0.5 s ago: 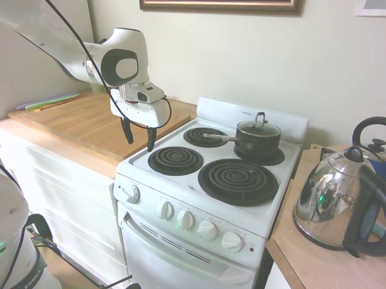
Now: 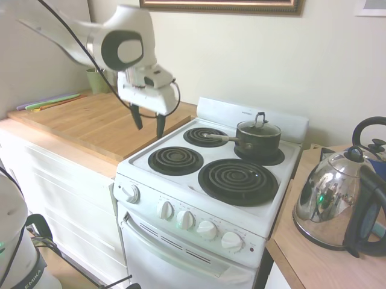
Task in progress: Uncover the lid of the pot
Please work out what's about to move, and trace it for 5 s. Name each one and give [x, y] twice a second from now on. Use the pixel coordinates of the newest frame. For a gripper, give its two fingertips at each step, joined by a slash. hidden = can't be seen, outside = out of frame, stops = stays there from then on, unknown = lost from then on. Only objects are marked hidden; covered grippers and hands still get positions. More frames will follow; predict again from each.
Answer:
glass pot lid: [259, 126] [259, 126] [259, 126] [259, 126] [259, 126] [259, 123] [259, 120] [245, 115] [203, 107] [168, 105] [154, 115]
robot gripper: [140, 129]/[159, 138] [178, 120]/[197, 129] [215, 110]/[235, 120] [247, 104]/[265, 114] [252, 111]/[263, 116] [254, 109]/[262, 113] [256, 107]/[261, 109] [243, 103]/[246, 104] [201, 94]/[204, 95] [166, 92]/[169, 93] [151, 104]/[153, 105]

